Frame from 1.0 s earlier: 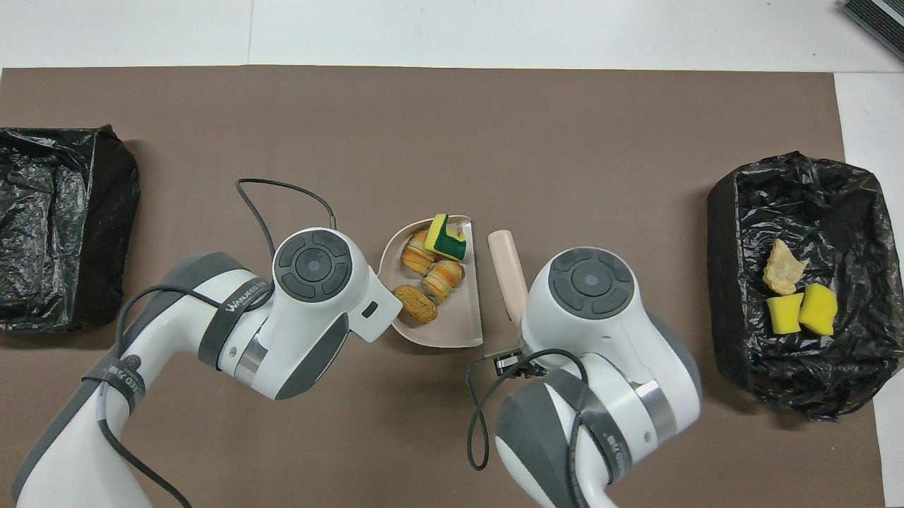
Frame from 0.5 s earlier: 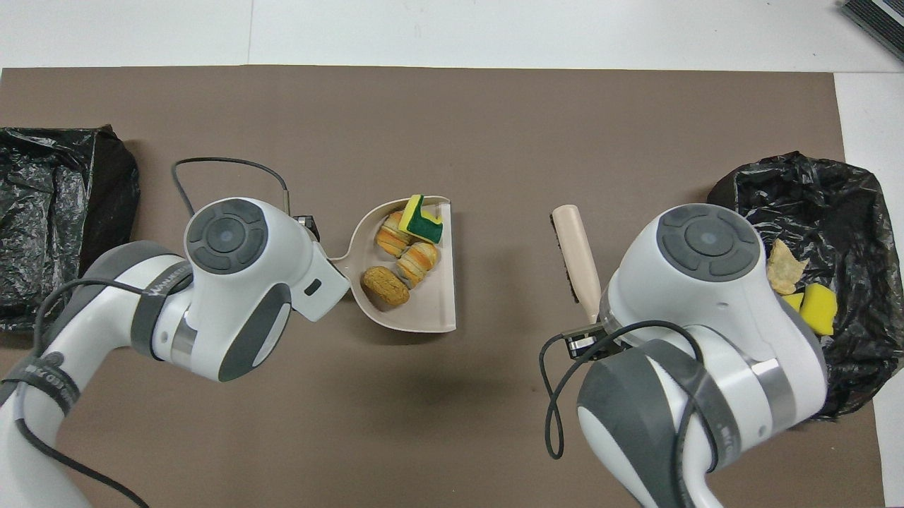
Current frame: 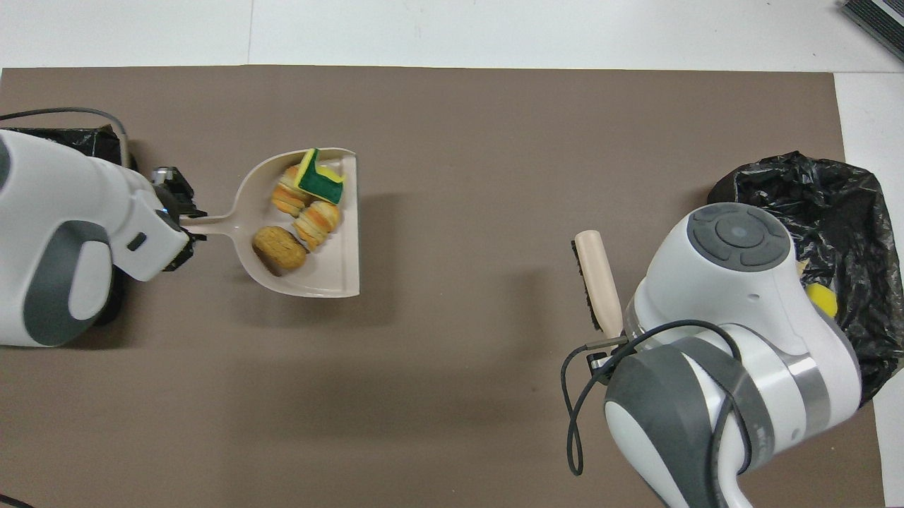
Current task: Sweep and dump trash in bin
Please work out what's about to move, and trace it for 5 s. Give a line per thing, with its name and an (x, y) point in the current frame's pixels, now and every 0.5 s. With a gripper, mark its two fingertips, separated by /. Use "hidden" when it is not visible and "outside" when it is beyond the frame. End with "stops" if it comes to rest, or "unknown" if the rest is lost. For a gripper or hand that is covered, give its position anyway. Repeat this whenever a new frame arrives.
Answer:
beige dustpan: (275, 223) (139, 195) (57, 181) (35, 192) (18, 202) (10, 211) (4, 195) hidden (25, 230) (92, 217) (263, 191)
beige hand brush: (613, 349) (529, 384) (463, 388) stops
yellow and green sponge: (319, 178) (184, 145) (80, 132) (40, 148) (10, 160) (4, 172) (55, 179) (74, 178) (75, 178) (75, 178) hidden
striped croissant piece: (292, 192) (157, 164) (54, 154) hidden hidden hidden (35, 199) (37, 199) hidden (38, 199) hidden
striped croissant piece: (316, 223) (186, 200) (86, 188) (41, 199) (13, 206) (1, 209) (30, 228) (41, 237) (41, 237) (41, 237) hidden
brown nugget: (278, 248) (150, 228) (50, 218) hidden hidden hidden (13, 265) (9, 285) hidden (7, 294) hidden
robot's left gripper: (201, 235)/(200, 216) (54, 221)/(51, 200) outside outside outside outside outside outside outside outside (189, 217)/(184, 198)
robot's right gripper: (635, 378)/(618, 381) (547, 421)/(530, 422) (470, 431)/(455, 431) (471, 434)/(456, 434) (484, 417)/(438, 417) (556, 319)/(499, 315) (658, 242)/(591, 234) (843, 249)/(754, 246) outside/(849, 264) outside/(843, 269) outside/(837, 270)

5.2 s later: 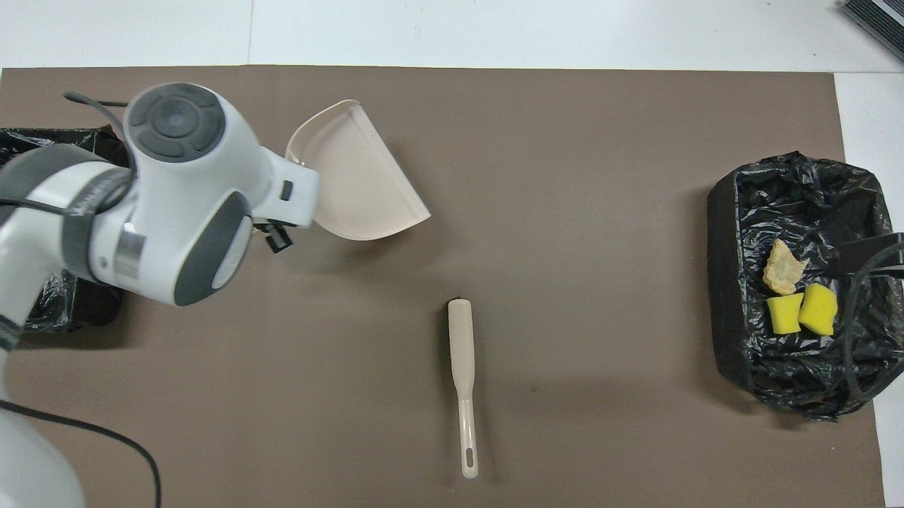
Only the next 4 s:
beige dustpan: (343, 179) (416, 176) (431, 182) stops
robot's left gripper: (275, 226)/(265, 210) (397, 236)/(380, 231) (442, 218)/(425, 219) (453, 213)/(420, 216) (359, 197)/(304, 200) (190, 240)/(126, 232) (61, 259)/outside (51, 235)/outside (52, 236)/outside

